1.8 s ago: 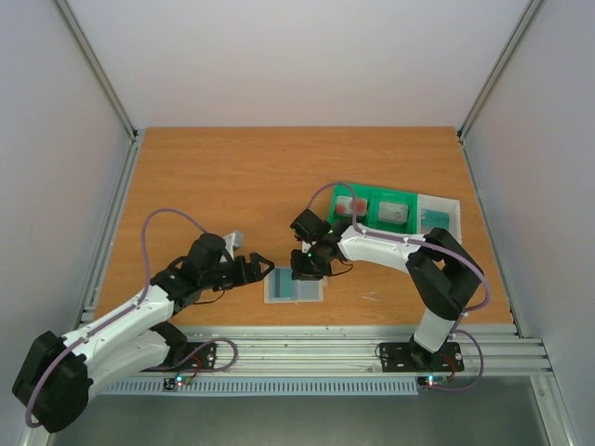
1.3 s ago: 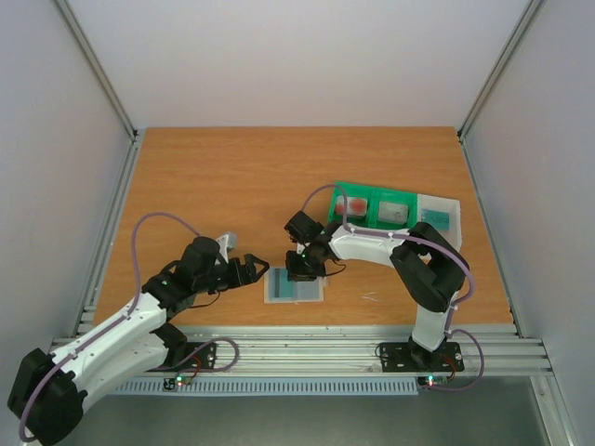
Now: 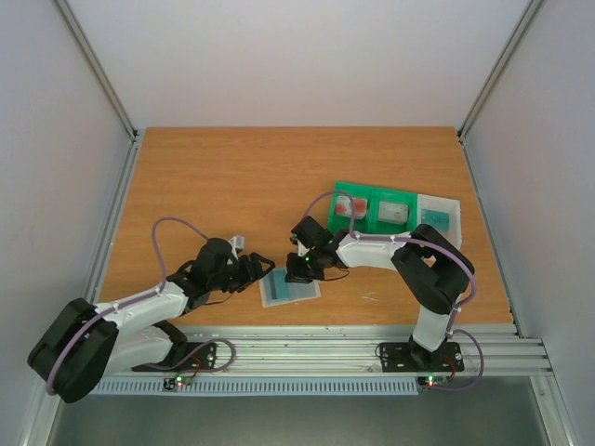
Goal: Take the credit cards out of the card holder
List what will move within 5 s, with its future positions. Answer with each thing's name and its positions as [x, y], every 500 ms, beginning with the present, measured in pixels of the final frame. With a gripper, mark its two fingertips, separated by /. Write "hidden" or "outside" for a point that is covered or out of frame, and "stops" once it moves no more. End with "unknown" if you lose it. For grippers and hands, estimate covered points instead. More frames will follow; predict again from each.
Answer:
teal VIP card: [278, 284] [279, 284] [279, 284] [280, 283] [282, 284] [286, 284] [290, 284] [294, 284] [299, 285] stops
robot's left gripper: [261, 274]/[275, 265] [264, 274]/[275, 266] [265, 275]/[275, 268] [269, 273]/[275, 269] [272, 274]/[275, 272] [277, 273]/[281, 270] [283, 271]/[287, 268] [293, 271]/[298, 268] [286, 268]/[292, 265] [281, 270]/[288, 266] [279, 278]/[286, 274]
robot's right gripper: [286, 281]/[286, 281] [287, 281]/[287, 281] [287, 281]/[287, 281] [287, 281]/[287, 281] [290, 282]/[294, 281] [311, 267]/[318, 264] [317, 275]/[325, 271] [320, 283]/[326, 281] [321, 288]/[328, 285] [316, 283]/[324, 280] [304, 276]/[312, 274]

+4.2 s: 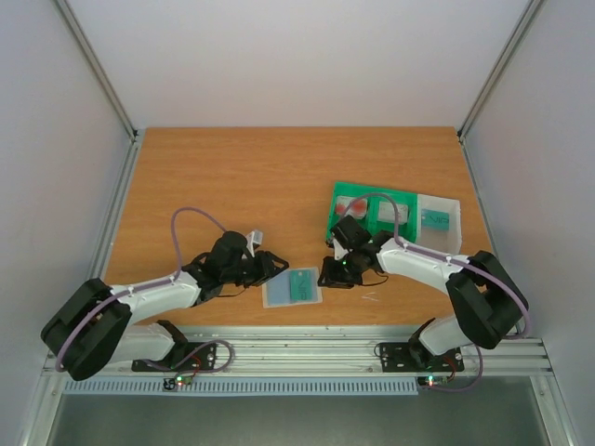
robot's left gripper: [281, 269]/[288, 265] [280, 274]/[287, 270] [281, 278]/[288, 274] [284, 278]/[290, 273] [287, 278]/[292, 274] [291, 276]/[293, 274] [291, 276]/[294, 274] [291, 277]/[293, 275] [291, 277]/[294, 275] [290, 280]/[295, 277] [294, 281]/[297, 280]
robot's right gripper: [319, 286]/[326, 284] [311, 278]/[319, 276] [305, 279]/[311, 277] [306, 283]/[310, 282] stops

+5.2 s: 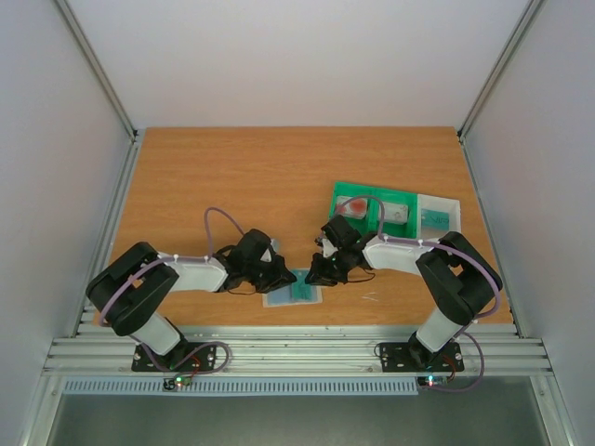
teal VIP card: [300, 285] [297, 284] [287, 279] [277, 266] [279, 269] [280, 272] [287, 287] [295, 295] [297, 277] [296, 256] [292, 240]
robot's left gripper: [296, 280]/[296, 280] [292, 280]/[292, 280] [281, 274]/[281, 274] [272, 261]/[272, 261] [270, 254]/[270, 254] [269, 259]/[275, 254] [270, 281]/[276, 282] [279, 298]/[279, 298] [282, 286]/[282, 286] [280, 255]/[280, 255] [274, 236]/[274, 236]
robot's right gripper: [307, 283]/[310, 283] [307, 283]/[310, 282] [308, 282]/[312, 282] [295, 267]/[301, 265] [285, 265]/[287, 264] [286, 272]/[286, 272] [302, 293]/[302, 293] [309, 304]/[309, 304] [308, 287]/[313, 278] [307, 258]/[317, 253] [300, 246]/[305, 244]

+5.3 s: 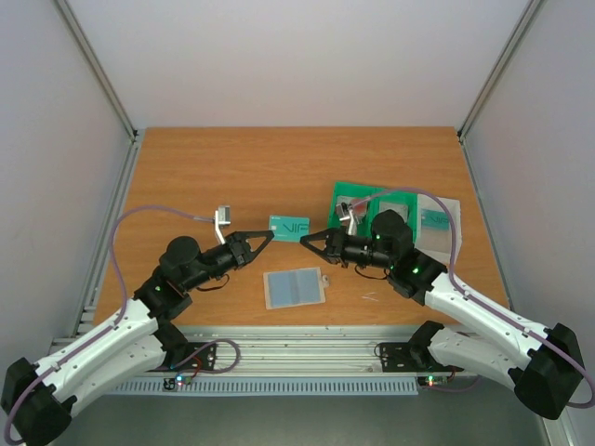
teal VIP card: [289, 229] [297, 231] [333, 219] [388, 208] [424, 208] [434, 217] [434, 212] [434, 212] [434, 214] [435, 218] [435, 219]
robot's left gripper: [273, 234]/[273, 234] [265, 242]/[274, 234] [256, 252]/[274, 245] [248, 258]/[272, 256] [244, 256]/[272, 259] [244, 255]/[271, 261] [244, 254]/[271, 258] [249, 252]/[277, 254] [250, 251]/[277, 253] [249, 251]/[276, 252] [245, 252]/[273, 252]
robot's right gripper: [301, 242]/[302, 242] [307, 248]/[307, 248] [341, 226]/[341, 226] [390, 219]/[390, 219] [425, 210]/[425, 210] [439, 218]/[439, 218] [435, 209]/[435, 209] [432, 211]/[433, 211] [434, 211]/[437, 211] [442, 209]/[447, 209] [437, 205]/[443, 205]

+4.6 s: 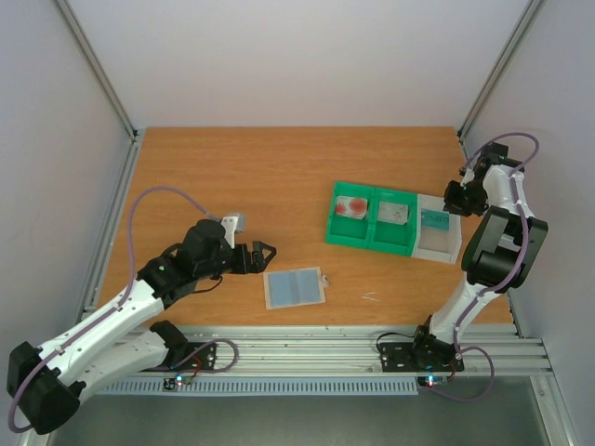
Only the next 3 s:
robot's left gripper: [248, 250]/[276, 252] [241, 253]/[270, 253] [228, 236]/[261, 236] [219, 223]/[255, 222] [212, 222]/[246, 222] [216, 231]/[248, 230] [215, 229]/[247, 229]
robot's right gripper: [444, 209]/[449, 210] [429, 201]/[437, 202] [374, 192]/[388, 190] [356, 212]/[386, 201] [363, 234]/[393, 221] [363, 245]/[392, 232] [363, 245]/[392, 232]

